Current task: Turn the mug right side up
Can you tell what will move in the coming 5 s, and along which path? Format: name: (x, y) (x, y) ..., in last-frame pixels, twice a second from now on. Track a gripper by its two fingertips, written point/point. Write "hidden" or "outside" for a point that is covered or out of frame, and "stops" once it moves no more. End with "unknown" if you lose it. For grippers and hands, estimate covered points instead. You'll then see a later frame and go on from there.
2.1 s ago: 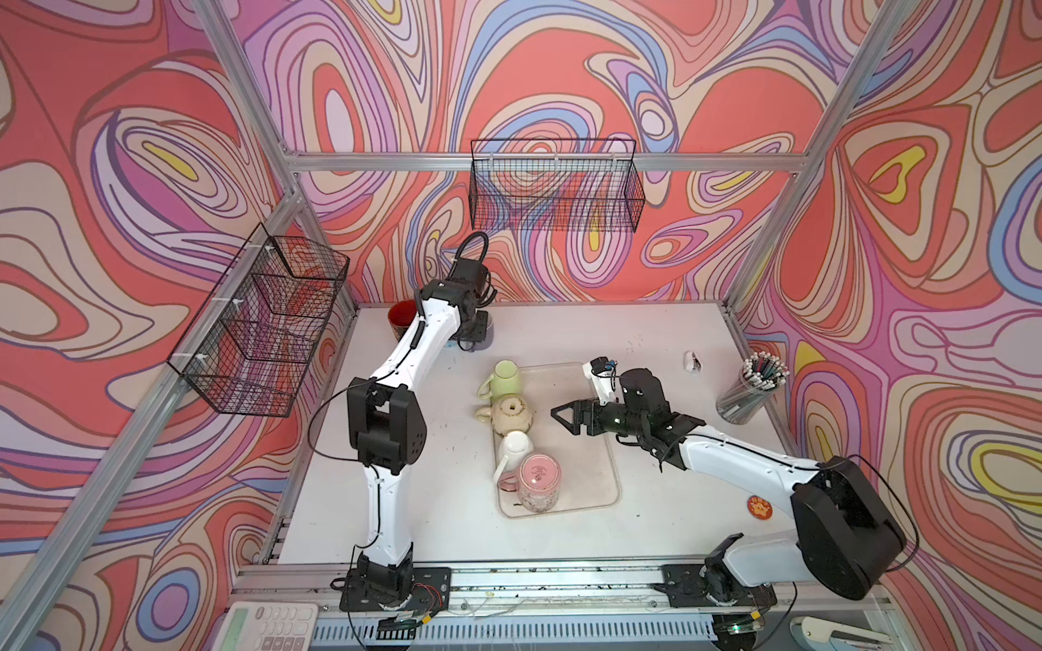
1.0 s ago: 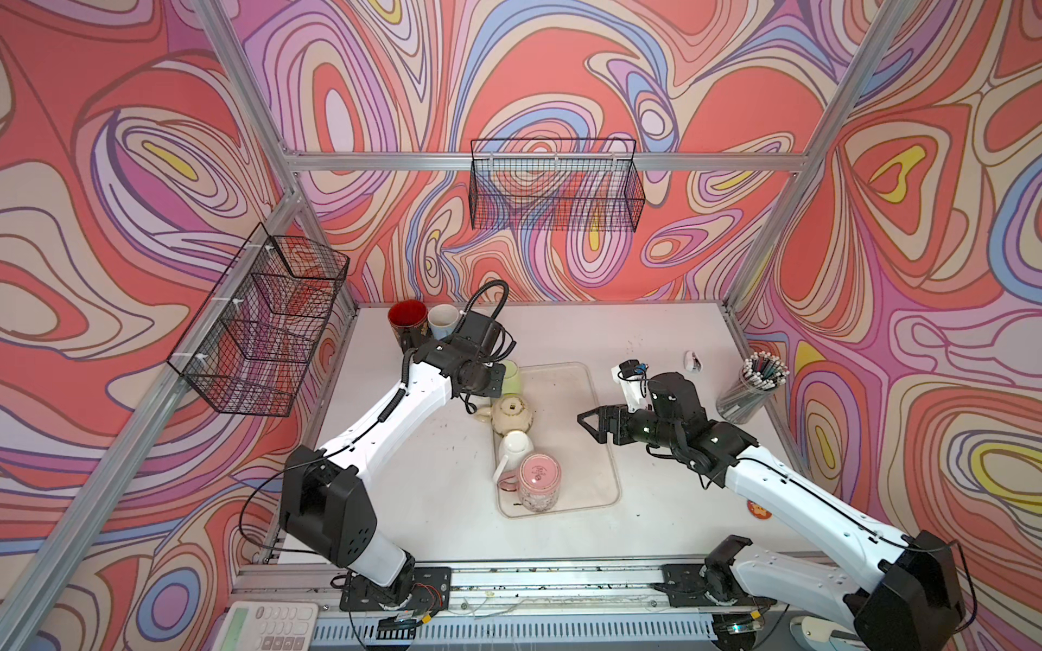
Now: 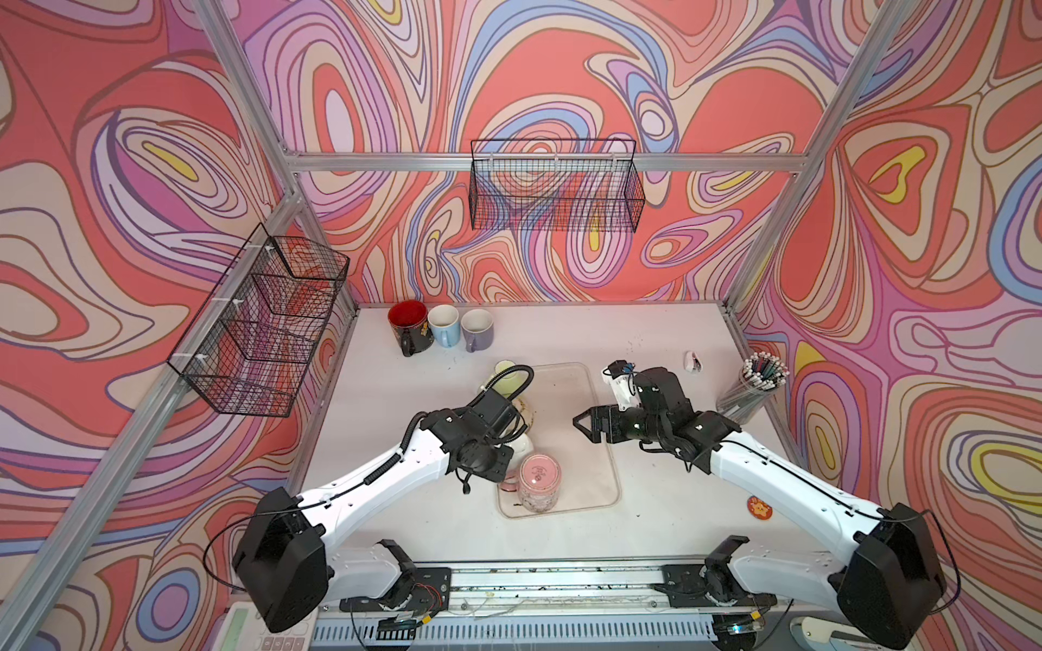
white mug: (518, 451) (519, 451) (523, 447) (531, 445) (535, 442) (536, 439) hidden hidden hidden hidden hidden
robot's left gripper: (488, 463)/(504, 468) (491, 463)/(507, 468) (495, 459)/(509, 464) (504, 456)/(511, 458) (507, 452)/(517, 456) (514, 449)/(524, 453) (524, 439)/(535, 444) (533, 427)/(545, 433) (548, 415)/(560, 420) stops

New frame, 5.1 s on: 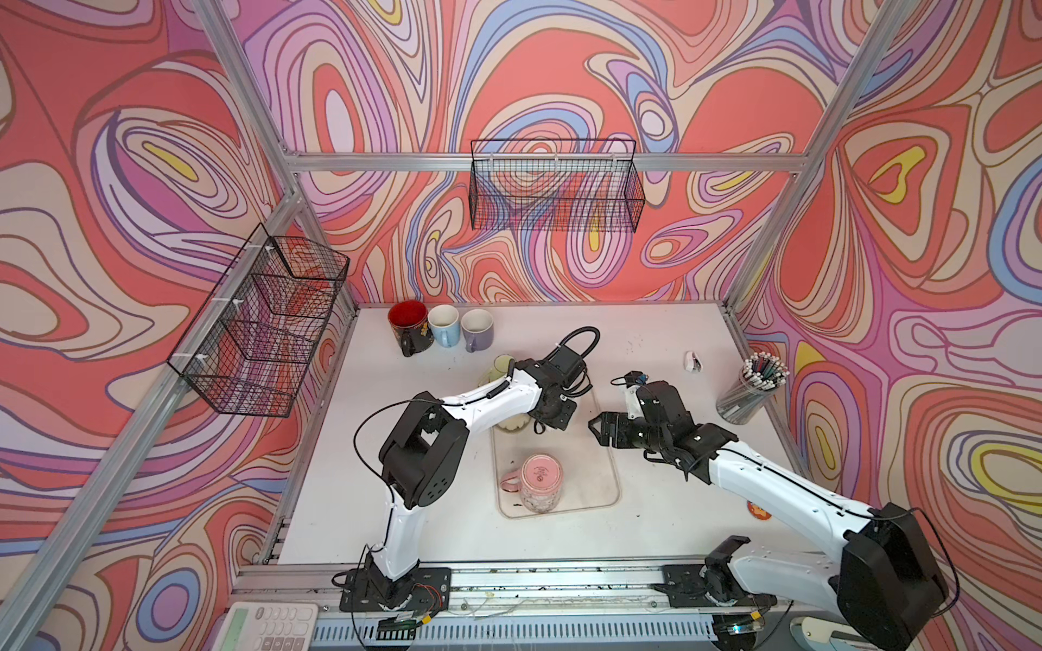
white mug: hidden hidden (573, 386) (579, 362) (581, 345) (582, 340) stops
robot's left gripper: (553, 416)/(559, 420) (553, 415)/(557, 417) (560, 395)/(565, 397) (574, 381)/(579, 383) (570, 367)/(573, 369) (574, 363)/(577, 365) (574, 365)/(577, 366) (575, 361)/(578, 362) (578, 359)/(581, 360) (579, 359)/(582, 360) (559, 366)/(580, 369)
robot's right gripper: (590, 424)/(619, 425) (591, 426)/(620, 426) (595, 416)/(617, 418) (593, 410)/(602, 406) (594, 396)/(593, 390) (590, 377)/(585, 372) (582, 367)/(579, 366) stops

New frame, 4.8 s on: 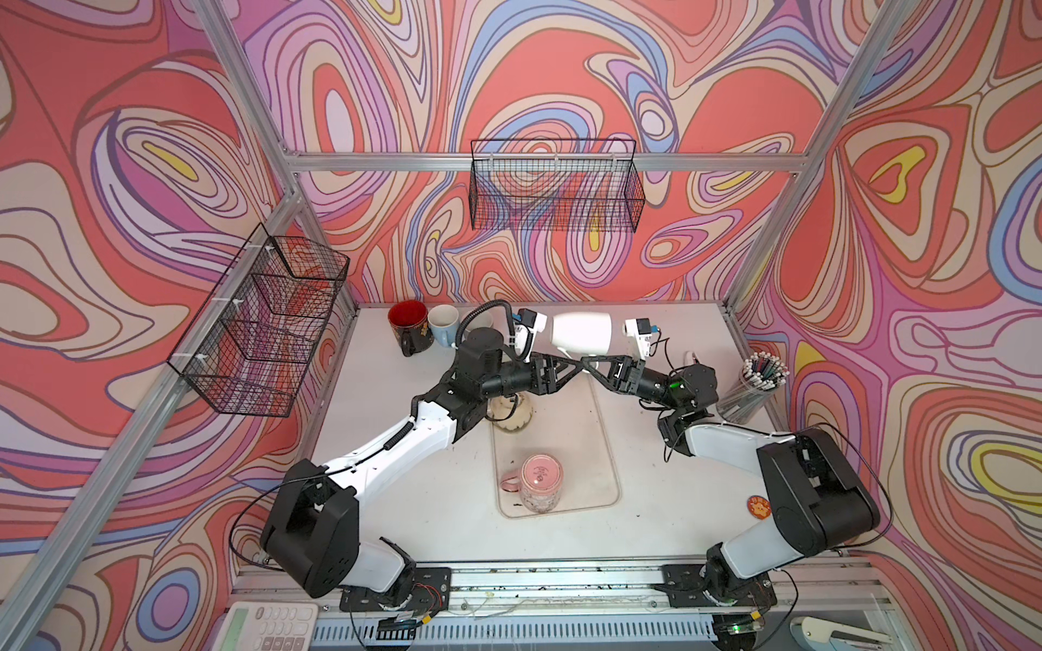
white mug: (581, 334) (580, 339) (578, 340) (555, 331) (541, 325) (531, 326) (521, 331) (518, 333) (511, 333) stops
robot's left gripper: (568, 364)/(582, 366) (537, 360)/(570, 365) (489, 364)/(531, 374) (447, 394)/(493, 407) (440, 402)/(486, 416) stops
robot's right gripper: (582, 360)/(582, 360) (582, 359)/(583, 360) (581, 359)/(583, 360) (558, 352)/(561, 352) (544, 346)/(547, 345) (534, 343)/(536, 342) (525, 349)/(528, 348) (523, 352)/(526, 352) (519, 348)/(524, 346) (515, 346)/(521, 344) (511, 342)/(518, 340)

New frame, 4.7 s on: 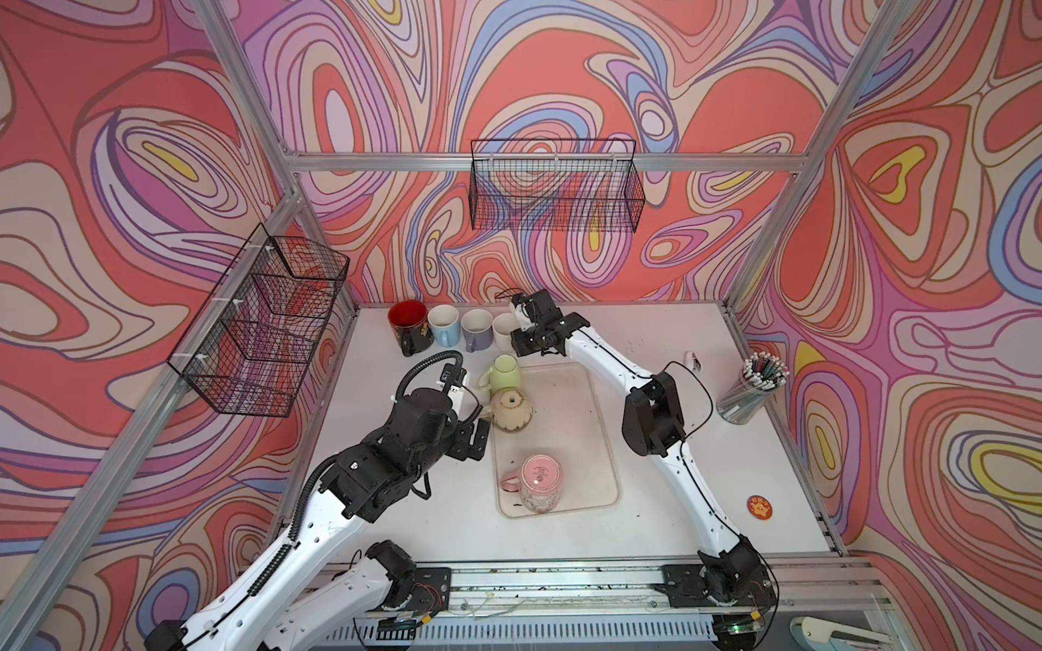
round beige mug: (511, 413) (511, 413) (511, 413) (511, 413) (511, 413) (520, 413) (540, 413) (552, 411) stops
robot's left gripper: (444, 404)/(489, 420) (443, 404)/(488, 420) (449, 406)/(489, 420) (464, 402)/(483, 408) (485, 399)/(494, 402) (495, 403)/(503, 405) (533, 409)/(540, 411) (527, 409)/(547, 417) (526, 419)/(550, 430) stops
robot's right gripper: (513, 344)/(519, 342) (510, 343)/(519, 340) (510, 341)/(530, 334) (528, 345)/(550, 337) (563, 380)/(585, 373) (575, 388)/(598, 380) (576, 389)/(599, 382) (576, 390)/(599, 383) (577, 392)/(600, 386) (586, 396)/(610, 392) (608, 389)/(631, 392)

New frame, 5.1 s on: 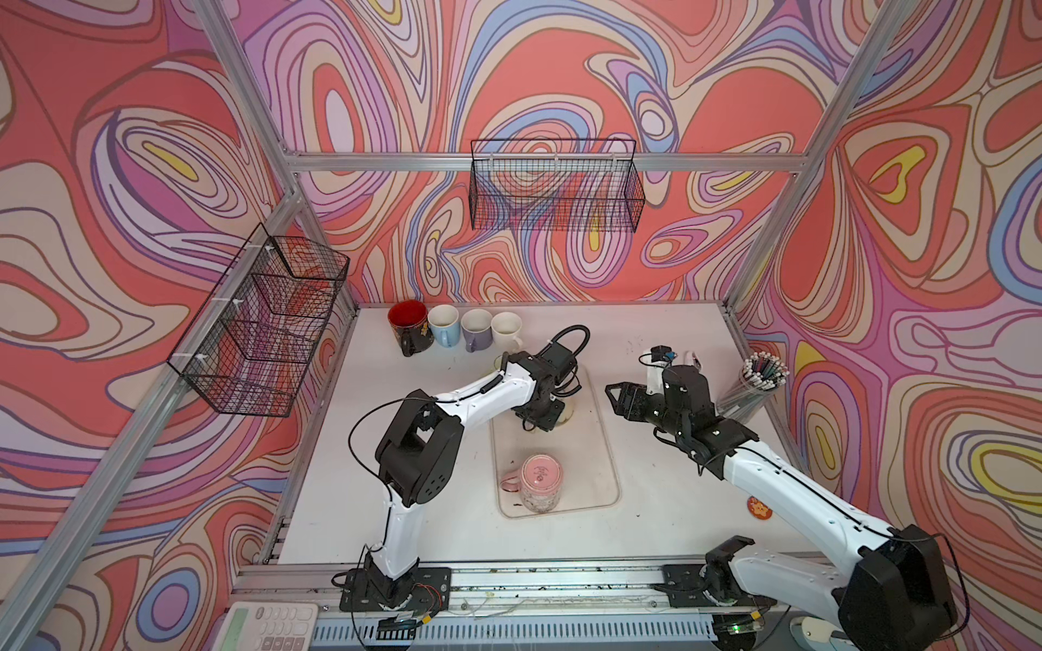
round beige mug: (554, 407) (554, 405) (554, 404) (556, 398) (556, 397) (553, 397) (552, 397) (552, 397) (552, 397) (555, 392) (558, 380)
robot's left gripper: (533, 417)/(547, 424) (539, 416)/(545, 420) (539, 412)/(545, 416) (543, 409)/(550, 411) (542, 410)/(548, 412) (535, 411)/(542, 414) (531, 409)/(543, 415) (531, 410)/(542, 416) (536, 411)/(540, 413) (541, 411)/(547, 413) (545, 392)/(551, 392)

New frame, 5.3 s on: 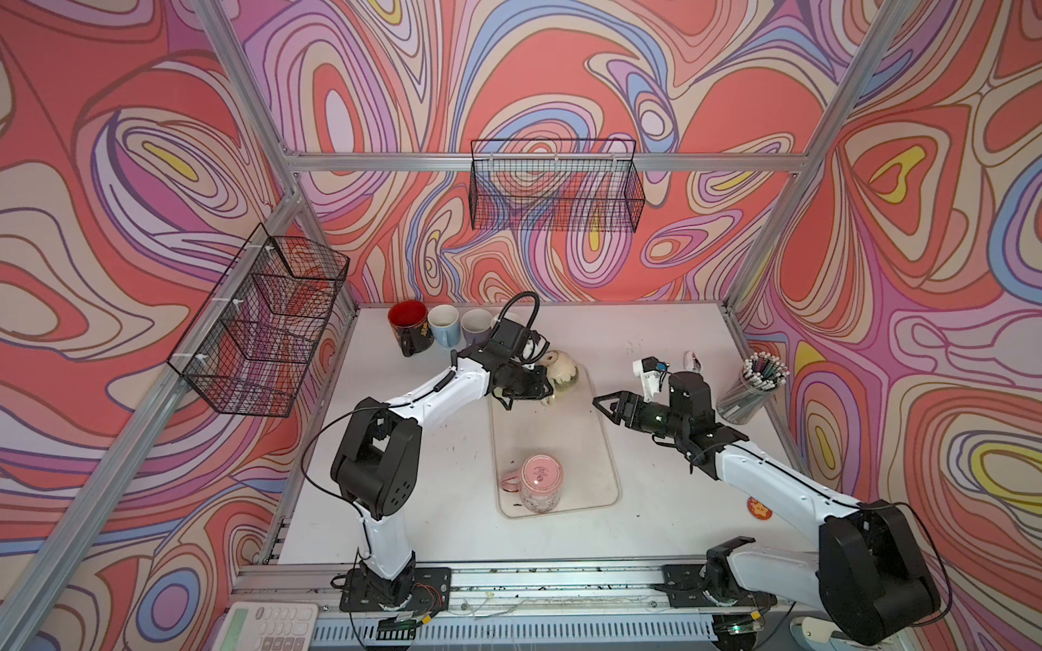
round beige mug: (558, 371) (557, 349) (557, 343) (560, 333) (562, 331) (562, 329) (558, 331) (557, 337) (557, 345) stops
robot's left gripper: (546, 391)/(551, 391) (548, 369)/(553, 368) (550, 367)/(555, 365) (554, 359)/(558, 357) (555, 359)/(559, 357) (556, 356)/(560, 354) (554, 357)/(557, 355) (550, 363)/(554, 361) (550, 371)/(554, 369) stops
robot's right gripper: (594, 401)/(610, 406) (583, 399)/(589, 404) (578, 385)/(577, 390) (576, 369)/(572, 373) (568, 361)/(565, 364) (560, 357)/(558, 360) (557, 357)/(556, 359) (554, 363)/(553, 364) (555, 372)/(554, 374) stops

